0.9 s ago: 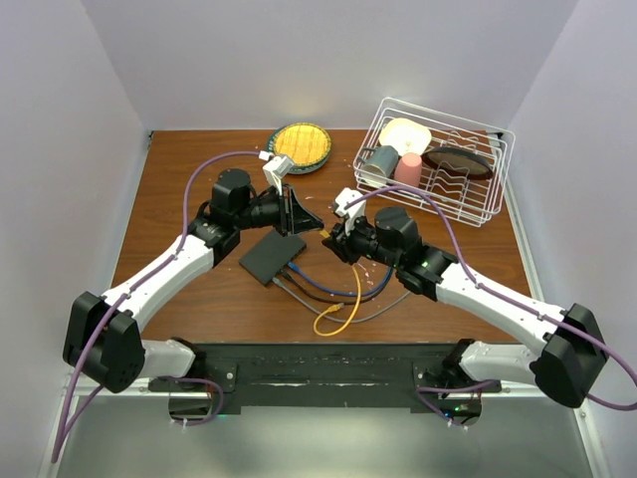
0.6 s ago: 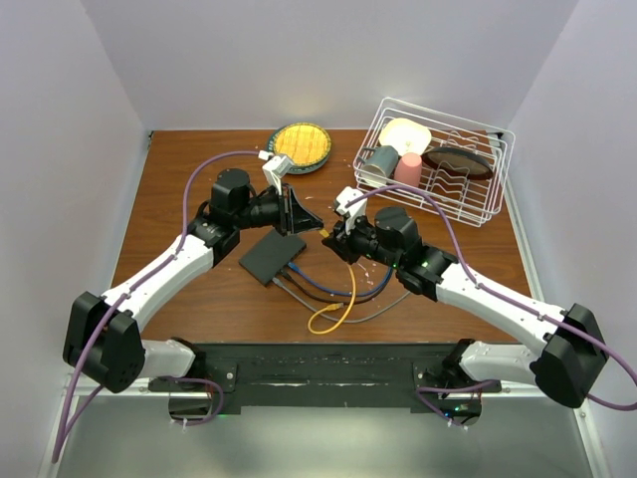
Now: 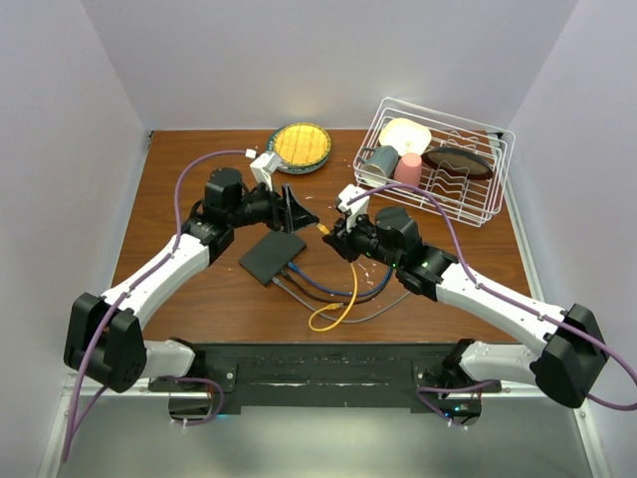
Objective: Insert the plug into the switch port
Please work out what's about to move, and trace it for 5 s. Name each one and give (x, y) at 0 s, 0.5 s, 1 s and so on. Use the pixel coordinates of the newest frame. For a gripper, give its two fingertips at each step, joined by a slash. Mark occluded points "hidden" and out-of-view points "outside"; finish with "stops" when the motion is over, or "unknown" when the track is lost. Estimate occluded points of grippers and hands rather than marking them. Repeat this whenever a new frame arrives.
yellow ethernet cable: (337, 290) (334, 294) (331, 295) (328, 292) (324, 290) (326, 300) (327, 301) (325, 296) (323, 294) (322, 293) (318, 290)
robot's left gripper: (302, 212)/(317, 218) (264, 197)/(288, 197) (242, 200)/(268, 196) (240, 202)/(266, 200) (257, 213)/(277, 212) (265, 217)/(281, 216) (270, 219)/(283, 219) (273, 219)/(284, 219) (274, 219)/(286, 219) stops
robot's right gripper: (324, 237)/(325, 235) (321, 246)/(323, 244) (318, 252)/(320, 250) (307, 252)/(308, 250) (307, 255)/(308, 254) (308, 265)/(310, 264) (313, 269)/(315, 267) (308, 264)/(310, 262) (309, 263)/(311, 262) (308, 262)/(310, 261) (305, 259)/(306, 258)

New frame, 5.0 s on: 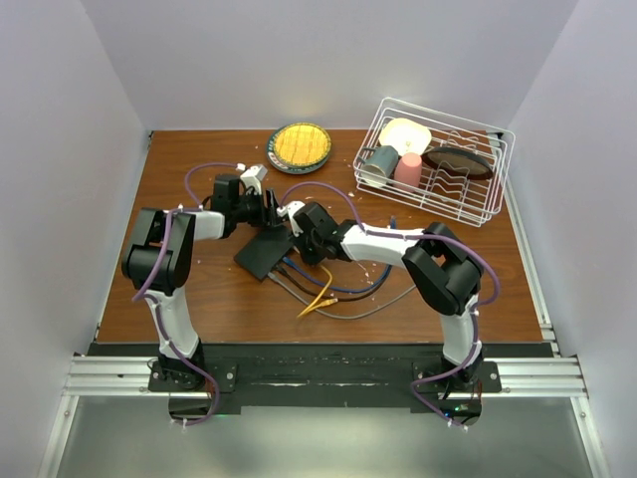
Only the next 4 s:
black network switch: (266, 251) (266, 251) (265, 252) (263, 254) (260, 251) (260, 257) (263, 261) stops
robot's left gripper: (278, 218)/(290, 219) (279, 220)/(289, 221) (281, 222)/(289, 222) (277, 225)/(286, 225) (272, 215)/(283, 216) (270, 220)/(286, 220) (261, 226)/(284, 225) (244, 200)/(271, 201) (238, 189)/(267, 192)
robot's right gripper: (304, 259)/(306, 258) (303, 257)/(305, 256) (300, 257)/(302, 256) (299, 257)/(301, 256) (293, 253)/(295, 253) (294, 258)/(296, 257) (297, 263)/(319, 253) (301, 235)/(331, 223) (322, 222)/(355, 207)

